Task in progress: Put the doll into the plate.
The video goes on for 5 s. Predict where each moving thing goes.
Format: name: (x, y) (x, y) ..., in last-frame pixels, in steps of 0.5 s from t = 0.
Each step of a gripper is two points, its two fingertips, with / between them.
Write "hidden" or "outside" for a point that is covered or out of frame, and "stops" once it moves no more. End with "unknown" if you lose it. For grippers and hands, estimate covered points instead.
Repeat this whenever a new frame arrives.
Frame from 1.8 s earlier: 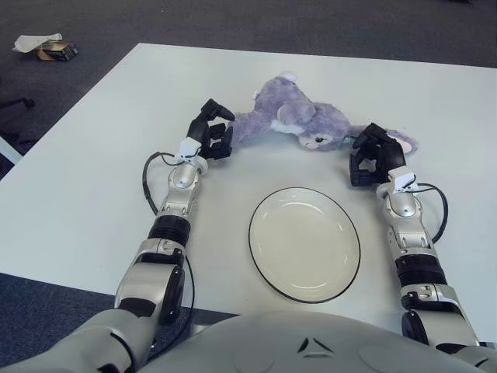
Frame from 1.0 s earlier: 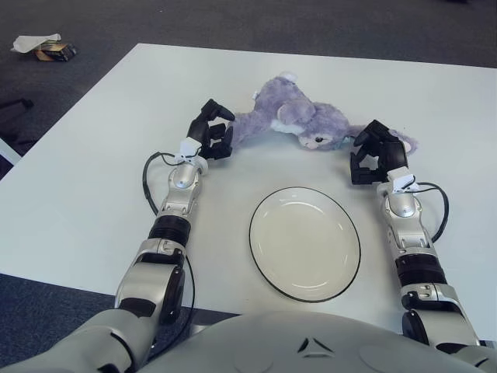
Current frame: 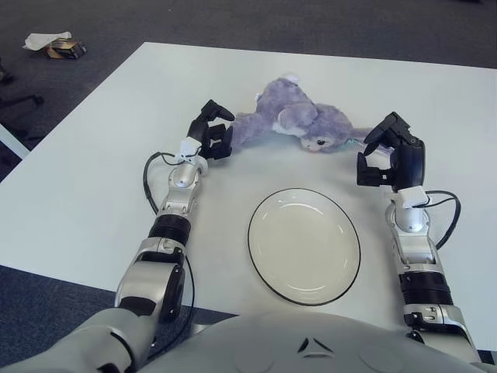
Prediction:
right gripper: (360, 153)/(365, 142) (356, 148)/(359, 137) (353, 143)/(355, 130) (353, 136)/(356, 121) (347, 134)/(352, 110) (338, 135)/(340, 92) (331, 135)/(331, 80) (327, 137)/(327, 80) (320, 140)/(323, 86) (316, 142)/(321, 91) (315, 143)/(322, 95)

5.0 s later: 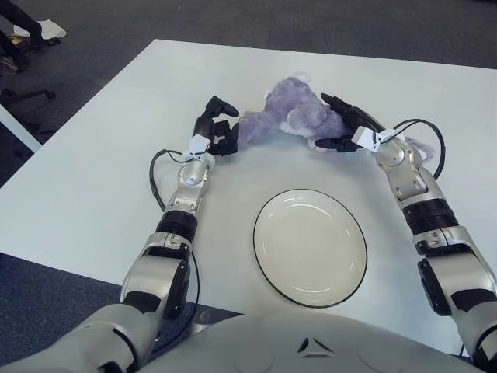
purple plush rabbit: (313, 120) (320, 116) (328, 111) (337, 111) (342, 111) (342, 109) (342, 107) (342, 105) stops
left gripper: (238, 123)/(238, 115) (239, 123)/(239, 115) (239, 124)/(240, 116) (239, 124)/(240, 116) (239, 127)/(241, 118) (241, 135)/(244, 124) (242, 143)/(247, 131) (252, 158)/(258, 142) (273, 183)/(278, 159) (281, 200)/(290, 174) (293, 210)/(301, 179)
right gripper: (315, 143)/(322, 95) (318, 139)/(329, 93) (324, 134)/(339, 95) (334, 132)/(349, 98) (342, 130)/(355, 99) (343, 127)/(356, 97) (344, 123)/(356, 95) (344, 120)/(356, 93) (342, 117)/(356, 92) stops

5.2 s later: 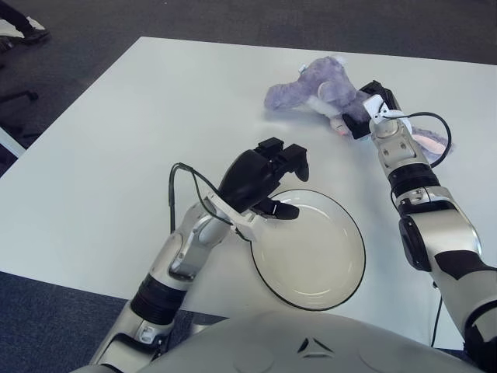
white plate with dark rim: (308, 249) (308, 249) (308, 249) (308, 247) (308, 245) (308, 244) (309, 245) (311, 241) (310, 233) (306, 225) (304, 222)
left gripper: (298, 213)/(304, 180) (313, 215)/(317, 177) (317, 223)/(331, 168) (315, 223)/(335, 167) (311, 218)/(334, 166) (310, 215)/(336, 167) (311, 214)/(340, 169) (312, 211)/(343, 168) (310, 202)/(342, 163) (308, 194)/(340, 157) (309, 186)/(341, 150)

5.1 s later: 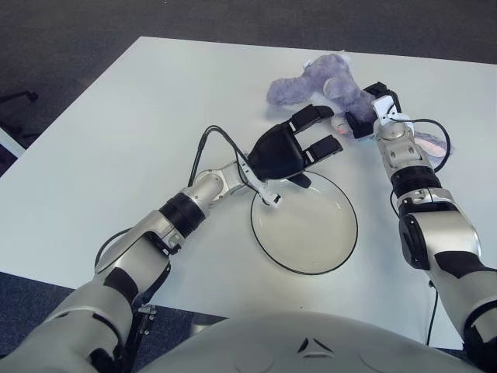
white plate with dark rim: (304, 221) (301, 216) (298, 209) (295, 202) (294, 196) (298, 188) (305, 177) stops
left gripper: (309, 185)/(341, 149) (307, 181)/(346, 138) (306, 178)/(347, 133) (305, 174)/(346, 130) (305, 168)/(345, 125) (305, 164)/(341, 124) (303, 162)/(337, 124) (307, 159)/(340, 117) (312, 154)/(339, 102) (308, 153)/(326, 92) (303, 155)/(318, 96)

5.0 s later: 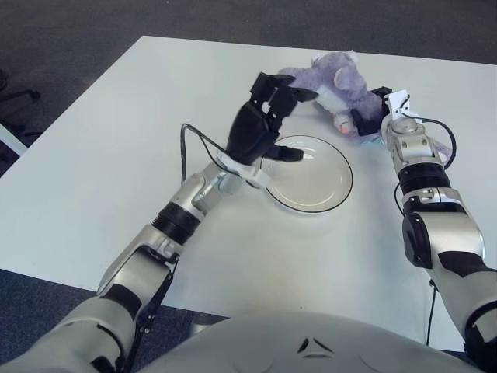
purple plush rabbit: (349, 96) (346, 93) (343, 90) (339, 86) (335, 79) (330, 72) (325, 78) (319, 88) (319, 94) (322, 98) (331, 103)
left gripper: (303, 155)/(318, 96) (293, 148)/(305, 92) (283, 141)/(292, 89) (273, 134)/(279, 85) (277, 129)/(284, 76) (280, 124)/(289, 67) (282, 120)/(292, 59) (284, 114)/(295, 51) (285, 112)/(296, 43) (284, 106)/(290, 30) (279, 94)/(279, 17)
right gripper: (353, 110)/(368, 93) (352, 102)/(369, 86) (352, 93)/(369, 79) (352, 85)/(370, 72) (346, 77)/(361, 60) (341, 69)/(353, 48) (334, 74)/(343, 52) (325, 83)/(332, 61) (325, 89)/(332, 68) (327, 92)/(336, 72) (333, 85)/(342, 67)

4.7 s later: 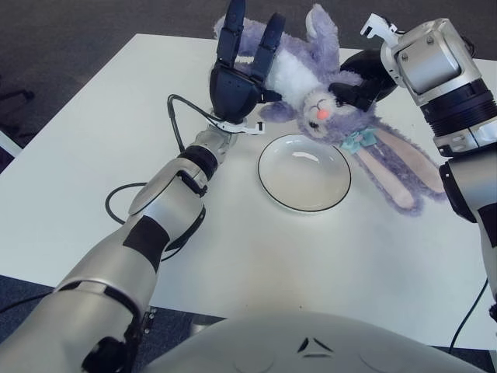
purple plush rabbit: (327, 99) (334, 105) (337, 111) (338, 112) (339, 114) (339, 115) (343, 116) (344, 118) (344, 120) (348, 116) (368, 92)
left gripper: (281, 97)/(279, 15) (278, 92)/(279, 19) (273, 95)/(282, 22) (274, 96)/(289, 25) (276, 97)/(295, 28) (283, 96)/(294, 33) (284, 97)/(287, 45) (284, 101)/(288, 51) (283, 104)/(289, 56) (283, 106)/(290, 61) (267, 109)/(282, 71)
right gripper: (330, 87)/(339, 68) (335, 84)/(343, 66) (332, 80)/(345, 61) (332, 84)/(344, 61) (332, 87)/(343, 62) (333, 89)/(342, 63) (334, 92)/(341, 64) (336, 94)/(342, 67) (337, 96)/(341, 69) (340, 89)/(346, 63) (379, 65)/(387, 44)

